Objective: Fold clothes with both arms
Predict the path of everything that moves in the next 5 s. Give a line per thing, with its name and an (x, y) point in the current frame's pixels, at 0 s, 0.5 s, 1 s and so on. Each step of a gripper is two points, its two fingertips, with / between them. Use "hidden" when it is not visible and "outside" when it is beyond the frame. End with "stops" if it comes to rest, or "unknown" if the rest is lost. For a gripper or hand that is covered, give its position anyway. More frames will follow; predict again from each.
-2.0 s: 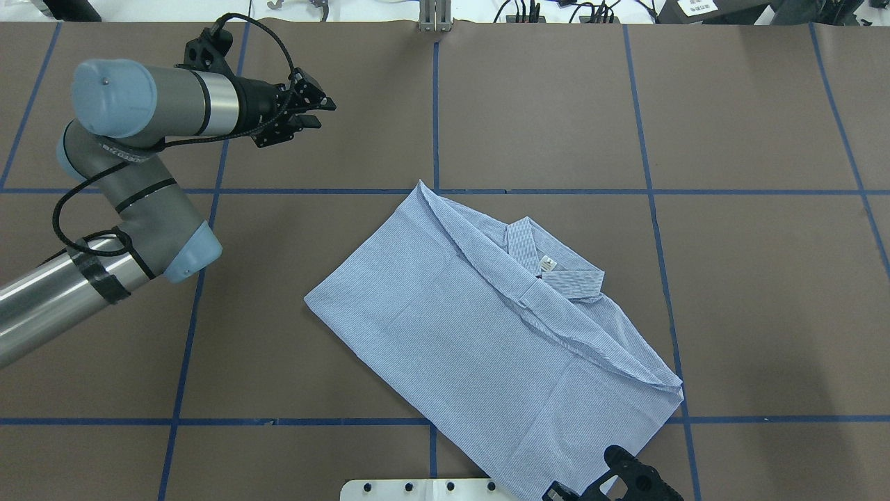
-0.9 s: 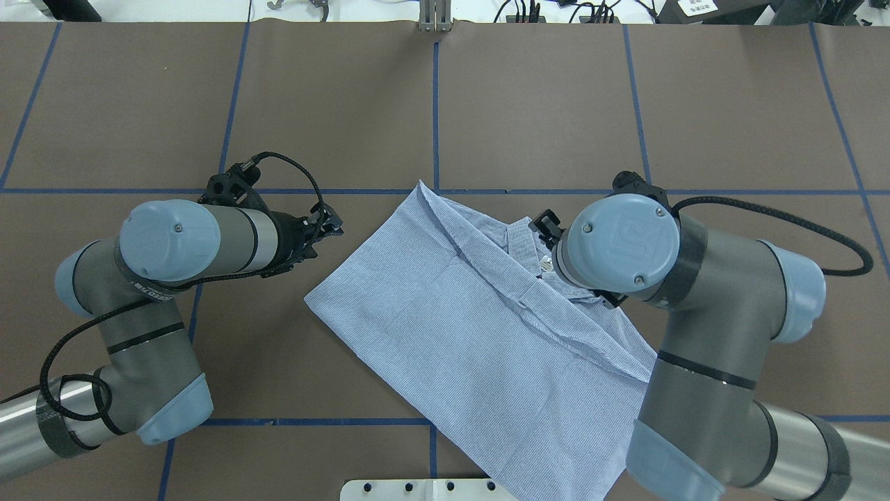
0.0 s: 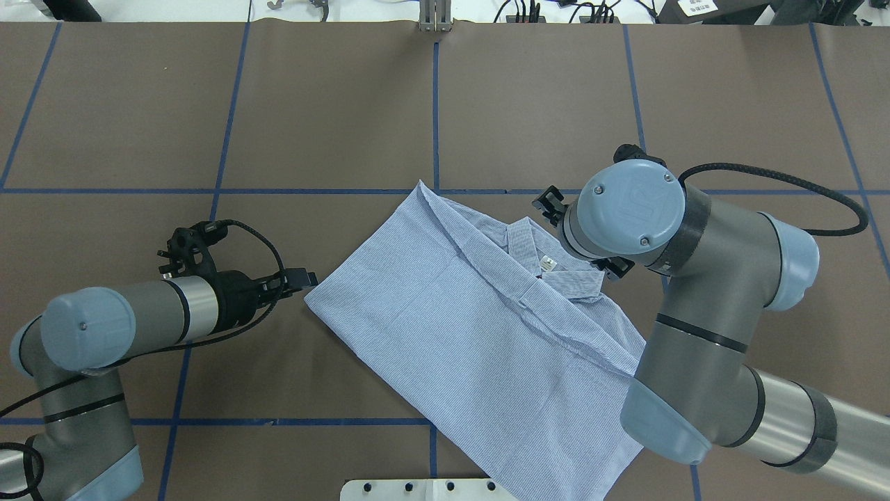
light blue striped shirt: (494, 341) (494, 341) (494, 341) (494, 341) (494, 341) (494, 341) (494, 341) (494, 341) (489, 340) (467, 323) (426, 279)
robot's left gripper: (290, 285)/(314, 275) (300, 289)/(324, 287) (305, 288)/(328, 287) (307, 289)/(330, 288) (307, 290)/(329, 289) (306, 290)/(328, 289) (306, 291)/(327, 290) (310, 296)/(328, 295) (313, 296)/(314, 296) (294, 257)/(294, 257) (309, 136)/(310, 136)

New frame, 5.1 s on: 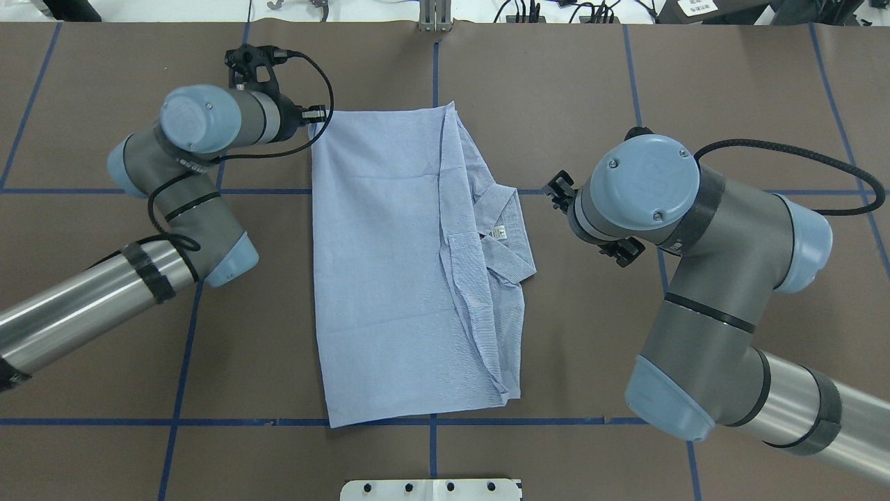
robot's left gripper: (313, 117)/(314, 117) (310, 92)/(329, 91) (263, 129)/(288, 127) (221, 166)/(245, 164) stops
robot's right gripper: (559, 206)/(602, 246) (529, 216)/(571, 254) (483, 275)/(532, 301) (468, 328)/(523, 325) (470, 352)/(522, 338) (466, 356)/(516, 339) (466, 355)/(516, 338) (476, 352)/(526, 335) (514, 349)/(565, 329) (526, 343)/(578, 324) (481, 315)/(532, 297)

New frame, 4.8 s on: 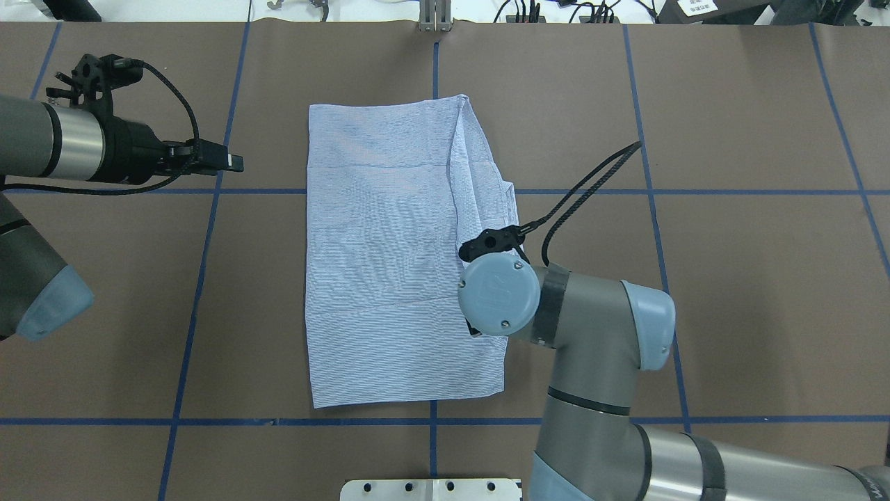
robot's right gripper: (496, 324)/(548, 306) (472, 300)/(522, 283) (497, 271)/(545, 254) (523, 256)/(573, 240) (495, 265)/(549, 272) (472, 296)/(517, 333) (481, 318)/(510, 367) (482, 335)/(510, 384) (479, 341)/(507, 389) (475, 346)/(500, 392) (480, 352)/(499, 386)

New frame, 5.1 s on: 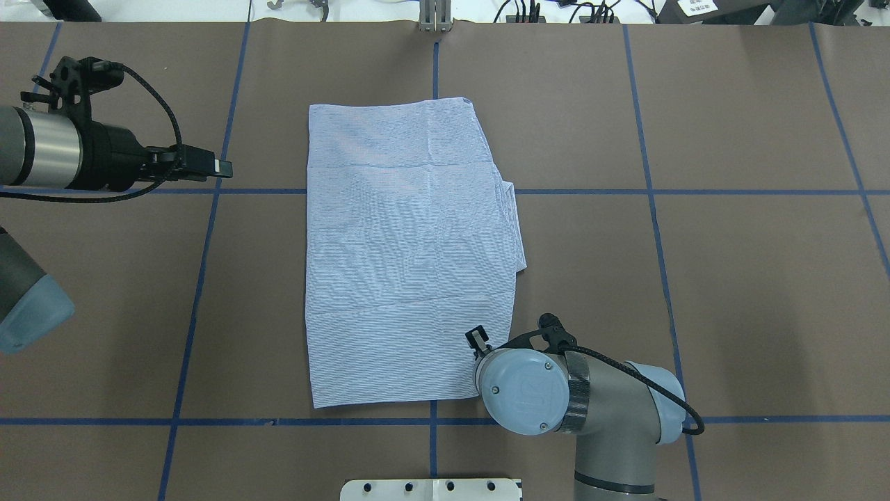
robot's left gripper: (208, 173)/(232, 170) (207, 173)/(232, 170) (205, 180)/(229, 174) (248, 225)/(270, 208) (293, 335)/(313, 316) (304, 399)/(324, 380) (319, 419)/(341, 400) (313, 421)/(335, 401) (309, 422)/(330, 402) (314, 414)/(324, 403) (318, 407)/(318, 407)
robot's right gripper: (482, 355)/(498, 384) (488, 368)/(489, 370) (489, 366)/(490, 367) (489, 376)/(490, 377) stops

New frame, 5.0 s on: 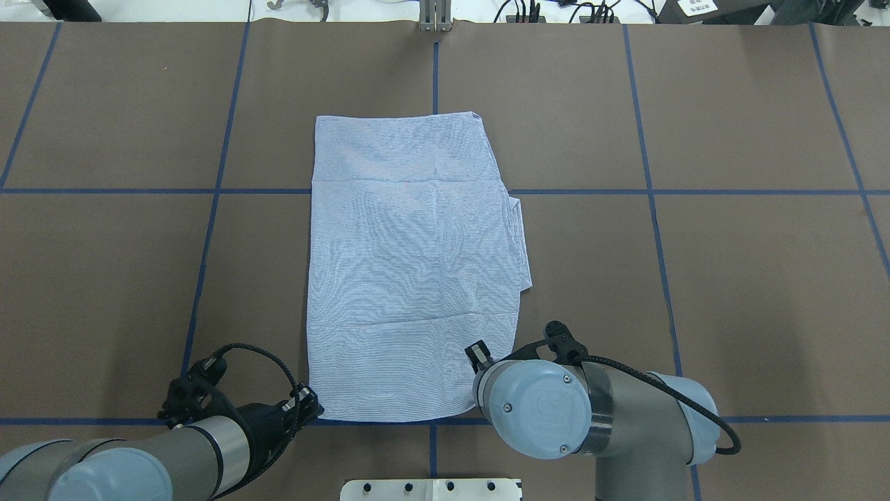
light blue striped shirt: (413, 269) (413, 243) (416, 213) (412, 194) (409, 169) (416, 152) stops
robot's left gripper: (318, 407)/(318, 407) (323, 344)/(323, 344) (331, 204)/(331, 204) (321, 141)/(322, 141) (327, 116)/(327, 116) (317, 106)/(325, 98) (295, 87)/(312, 69) (264, 91)/(283, 76) (237, 101)/(256, 85) (230, 95)/(248, 78) (227, 97)/(245, 80)
robot's right gripper: (488, 382)/(489, 383) (502, 318)/(502, 320) (487, 204)/(488, 206) (470, 150)/(471, 151) (470, 129)/(471, 130) (479, 100)/(481, 102) (475, 45)/(504, 77) (455, 63)/(489, 98) (440, 68)/(475, 103) (457, 94)/(491, 127) (464, 113)/(493, 141)

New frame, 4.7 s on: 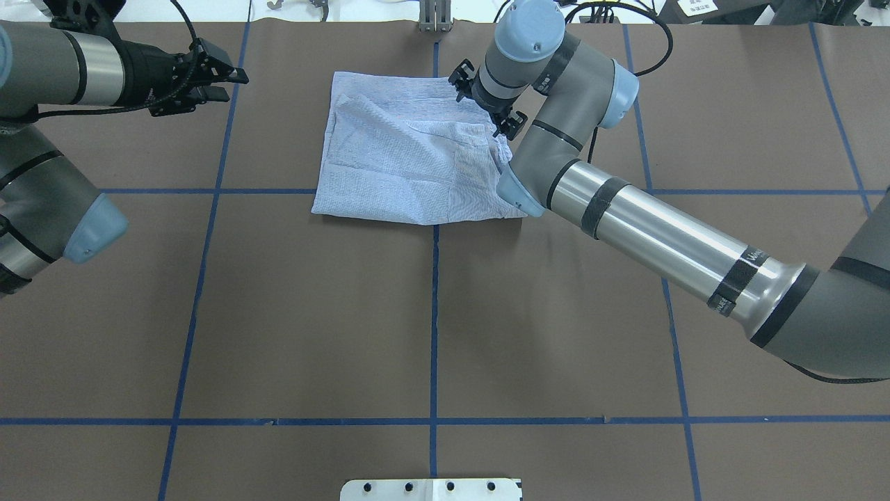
light blue striped shirt: (417, 150) (417, 150) (417, 150) (417, 150) (417, 150) (418, 150) (420, 147) (423, 142) (426, 137) stops
robot's left gripper: (228, 94)/(247, 78) (227, 97)/(245, 81) (227, 97)/(245, 81) (227, 96)/(245, 80) (228, 95)/(245, 79) (227, 95)/(245, 79) (226, 97)/(244, 81) (225, 100)/(243, 84) (225, 103)/(243, 87) (217, 115)/(236, 103) (141, 123)/(163, 123)
robot's right gripper: (461, 101)/(494, 133) (466, 118)/(491, 143) (474, 124)/(498, 149) (474, 130)/(496, 153) (472, 136)/(492, 158) (481, 138)/(482, 138) (486, 88)/(486, 89) (490, 68)/(491, 68) (483, 46)/(499, 66) (501, 38)/(539, 67) (588, 75)/(632, 96)

